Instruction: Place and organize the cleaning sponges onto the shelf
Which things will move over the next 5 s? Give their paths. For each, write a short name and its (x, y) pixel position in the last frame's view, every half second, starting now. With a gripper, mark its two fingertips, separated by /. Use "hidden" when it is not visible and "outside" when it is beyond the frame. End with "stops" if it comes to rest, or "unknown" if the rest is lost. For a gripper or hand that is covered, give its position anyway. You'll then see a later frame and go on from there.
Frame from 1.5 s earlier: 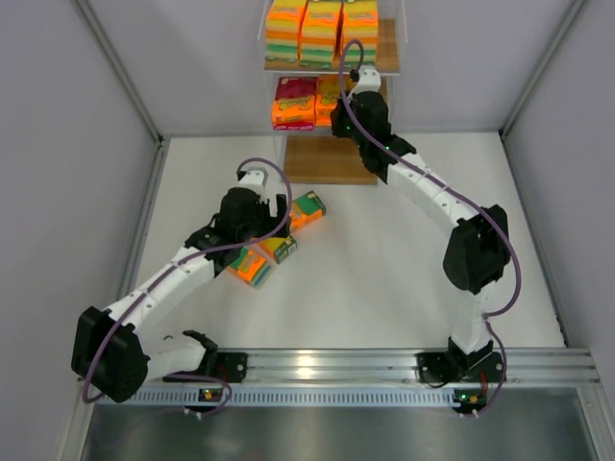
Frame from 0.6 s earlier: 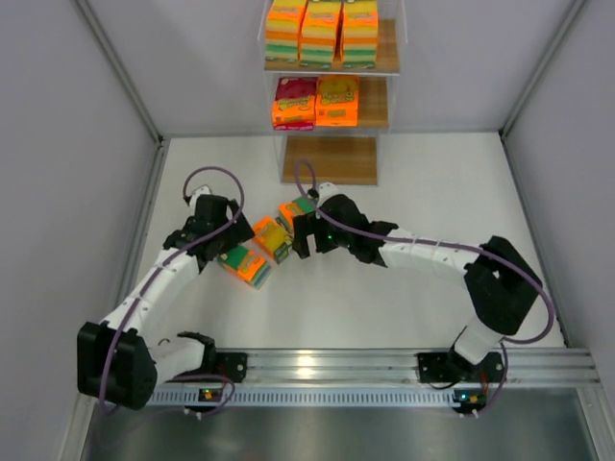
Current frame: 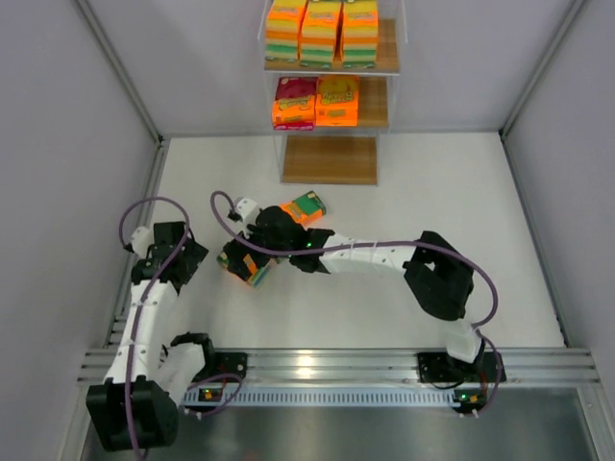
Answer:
green and orange sponge pack: (244, 264) (244, 264) (244, 265) (255, 247) (284, 200) (304, 182) (308, 173) (303, 170) (299, 167) stops
robot's right gripper: (228, 269)/(247, 244) (234, 278)/(254, 254) (236, 276)/(257, 253) (244, 273)/(258, 259) (267, 213)/(286, 206) (298, 200)/(319, 200) (299, 175)/(318, 178) (290, 163)/(308, 165) (284, 162)/(311, 165) (292, 172)/(318, 175) (292, 183)/(308, 182)

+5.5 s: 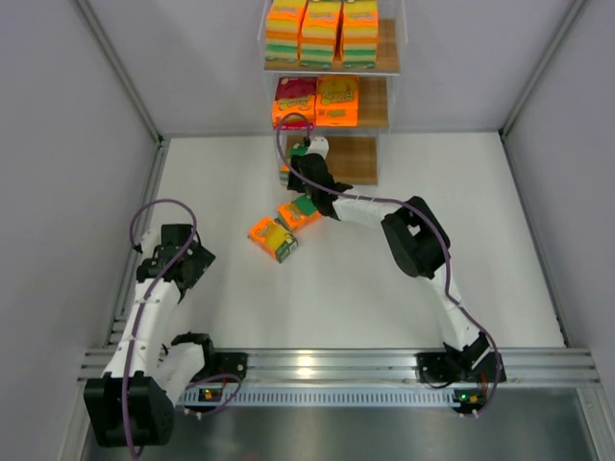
green and orange sponge pack: (301, 211) (301, 211) (301, 211) (305, 223) (307, 228) (307, 228) (306, 227) (304, 227) (335, 249) (354, 260) (359, 263)
robot's left gripper: (184, 289)/(206, 263) (184, 290)/(206, 264) (184, 290)/(205, 263) (190, 287)/(212, 261) (199, 281)/(222, 258) stops
robot's right gripper: (290, 176)/(302, 176) (297, 173)/(308, 173) (296, 190)/(317, 191) (292, 188)/(322, 188) (294, 218)/(318, 238) (298, 218)/(314, 246) (302, 205)/(313, 234) (304, 211)/(316, 237) (329, 232)/(350, 240) (338, 245)/(370, 242) (337, 264)/(369, 261)

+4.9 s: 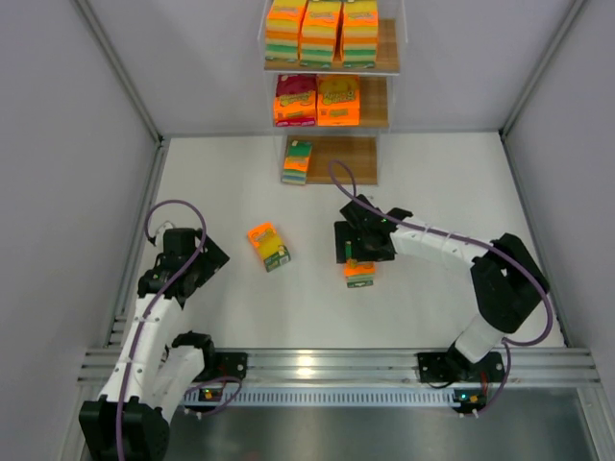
green and orange sponge pack: (359, 263) (357, 262) (335, 218) (335, 178) (324, 162) (323, 167) (323, 170) (323, 170) (321, 166) (318, 160) (317, 155)
robot's right gripper: (341, 261)/(373, 260) (341, 270)/(368, 269) (325, 228)/(347, 228) (328, 183)/(347, 185) (316, 167)/(335, 170) (310, 166)/(338, 171) (315, 179)/(343, 184) (333, 179)/(333, 179) (330, 184)/(332, 184) (317, 169)/(320, 170) (308, 188)/(327, 189)

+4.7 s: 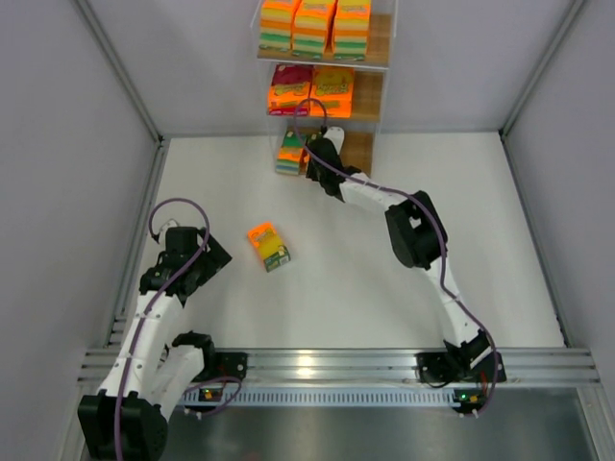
yellow and orange sponge pack: (269, 246) (269, 246) (269, 246) (269, 247) (276, 252) (302, 260) (301, 268) (301, 268) (302, 267) stops
robot's left gripper: (202, 279)/(227, 257) (203, 278)/(228, 256) (198, 268)/(224, 246) (193, 263)/(219, 240) (184, 262)/(211, 239) (211, 258)/(239, 243) (231, 248)/(257, 236) (268, 235)/(271, 234) (288, 250)/(290, 249) (285, 257)/(288, 256) (224, 251)/(248, 236)
robot's right gripper: (311, 169)/(319, 170) (287, 202)/(314, 198) (250, 251)/(276, 233) (255, 256)/(282, 240) (275, 270)/(290, 250) (309, 274)/(309, 245) (294, 240)/(314, 217) (323, 282)/(323, 282) (320, 283)/(320, 283) (325, 241)/(327, 241) (286, 260)/(318, 258)

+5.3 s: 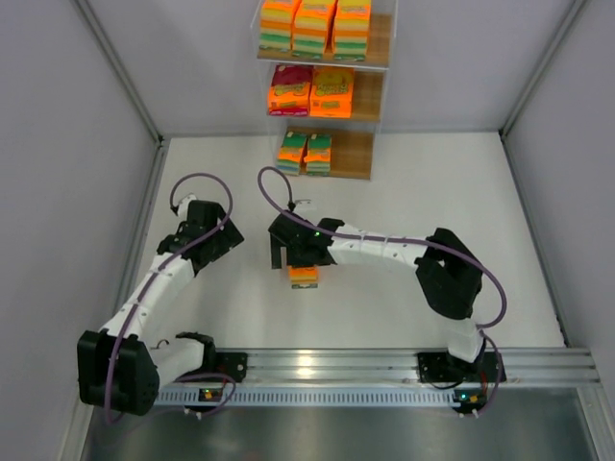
yellow and orange sponge pack: (303, 262) (305, 263) (306, 264) (312, 256) (351, 187) (347, 172) (344, 162) (346, 164) (347, 164) (347, 164) (347, 157)
robot's left gripper: (212, 256)/(238, 238) (210, 260)/(236, 243) (208, 260)/(234, 243) (205, 263)/(231, 246) (203, 263)/(229, 246) stops
robot's right gripper: (278, 263)/(311, 261) (289, 265)/(321, 262) (291, 271)/(324, 268) (307, 261)/(321, 260) (346, 189)/(360, 190) (342, 175)/(356, 176) (337, 164)/(351, 166) (331, 165)/(359, 167) (352, 179)/(355, 179) (348, 187)/(348, 187) (344, 171)/(344, 171)

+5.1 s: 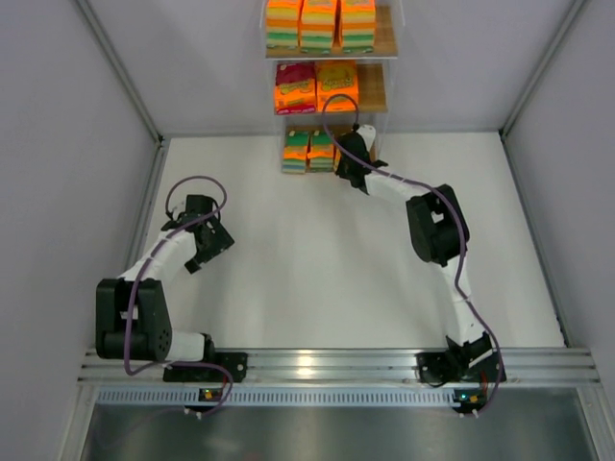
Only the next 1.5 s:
robot's left gripper: (201, 266)/(226, 248) (204, 260)/(229, 243) (218, 224)/(247, 213) (216, 214)/(246, 214)
robot's right gripper: (345, 168)/(345, 168) (344, 169)/(353, 170) (329, 173)/(359, 171) (379, 198)/(411, 192)

